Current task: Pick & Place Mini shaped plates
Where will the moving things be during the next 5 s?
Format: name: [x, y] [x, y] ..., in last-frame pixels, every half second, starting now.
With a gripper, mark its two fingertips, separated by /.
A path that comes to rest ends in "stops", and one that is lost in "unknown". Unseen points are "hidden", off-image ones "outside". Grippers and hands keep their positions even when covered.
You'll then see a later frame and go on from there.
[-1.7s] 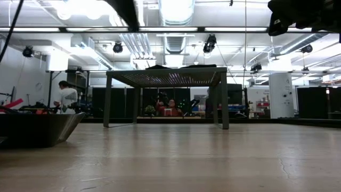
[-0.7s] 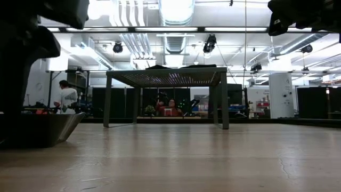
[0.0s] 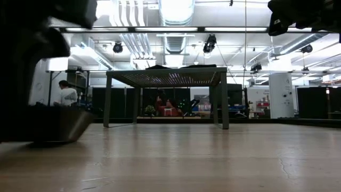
black deep mini dish: [43, 125] [107, 66] [163, 19] [189, 33] [197, 40] [199, 50] [201, 54] [201, 57] [200, 64] stops
robot's left gripper: [10, 112]/[9, 112] [99, 30]/[99, 30] [157, 12]/[157, 12] [185, 25]/[185, 25] [194, 34]/[194, 34] [198, 43]/[198, 43] [198, 48]/[198, 48] [198, 52]/[198, 52] [195, 51]/[197, 52] [182, 47]/[184, 46] [170, 6]/outside

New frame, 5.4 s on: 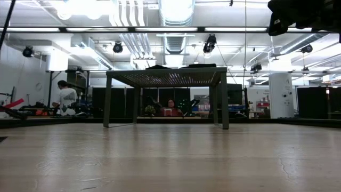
black square mini dish: [1, 140] [1, 140] [1, 140] [1, 140] [10, 128] [24, 107] [90, 54] [151, 17] [155, 37] [159, 56] [160, 60]
robot's left gripper: outside [37, 25]/outside outside outside outside outside [94, 18]/[94, 18] [161, 19]/[161, 19] [161, 51]/[161, 51] [167, 53]/[167, 53] [166, 54]/[166, 54]

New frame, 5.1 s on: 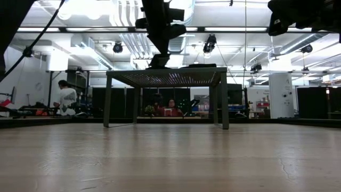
black square mini dish: [160, 60] [160, 61] [161, 67] [161, 67] [161, 67] [161, 67] [159, 67] [153, 67] [154, 64] stops
robot's left gripper: [166, 54]/[166, 54] [166, 55]/[167, 56] [162, 54]/[166, 56] [169, 57]/[174, 58] [168, 61]/[172, 61] [167, 62]/[170, 63] [166, 63]/[166, 63] [160, 64]/[160, 64] [160, 60]/[160, 60] [159, 57]/[162, 58] [156, 62]/[159, 63]

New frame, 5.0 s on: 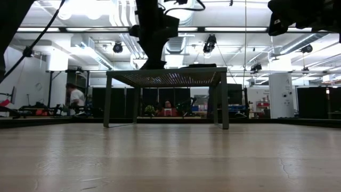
robot's left gripper: [156, 62]/[159, 63] [156, 63]/[159, 63] [158, 61]/[158, 61] [156, 62]/[156, 62] [155, 62]/[157, 63] [152, 53]/[155, 53] [115, 17]/[114, 12] outside outside outside outside

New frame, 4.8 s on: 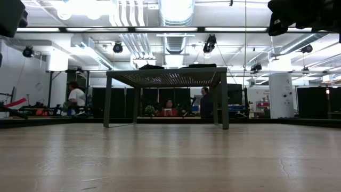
black shallow mini plate: hidden hidden [57, 100] [153, 56] [191, 43] [192, 50] [193, 55] [193, 57] [192, 59] [191, 66] [190, 67]
robot's left gripper: outside outside [65, 98]/[65, 98] [182, 40]/[182, 40] [198, 38]/[198, 38] [196, 47]/[196, 47] [195, 49]/[195, 49] [196, 51]/[196, 51] [195, 55]/[195, 55] [193, 57]/[196, 56] [196, 53]/[201, 52]

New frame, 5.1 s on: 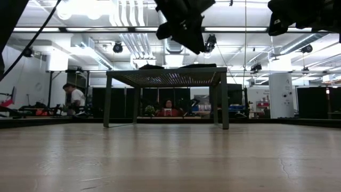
robot's left gripper: [198, 50]/[202, 49] [205, 37]/[205, 37] [158, 2]/[158, 2] [112, 20]/[112, 20] [91, 16]/[91, 16] [85, 32]/[85, 31] [89, 36]/[89, 36] stops
robot's right gripper: [269, 5]/[269, 5] [269, 5]/[269, 5] [269, 5]/[269, 5] [269, 4]/[269, 4] [279, 17]/[279, 17] [286, 18]/[286, 18] [282, 35]/[282, 35] stops

